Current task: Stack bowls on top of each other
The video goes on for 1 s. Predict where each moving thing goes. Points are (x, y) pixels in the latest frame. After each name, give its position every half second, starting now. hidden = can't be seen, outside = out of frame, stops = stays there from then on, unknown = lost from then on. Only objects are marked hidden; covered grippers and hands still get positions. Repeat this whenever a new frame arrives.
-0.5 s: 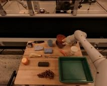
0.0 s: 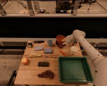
red bowl: (61, 39) (60, 43) (60, 43)

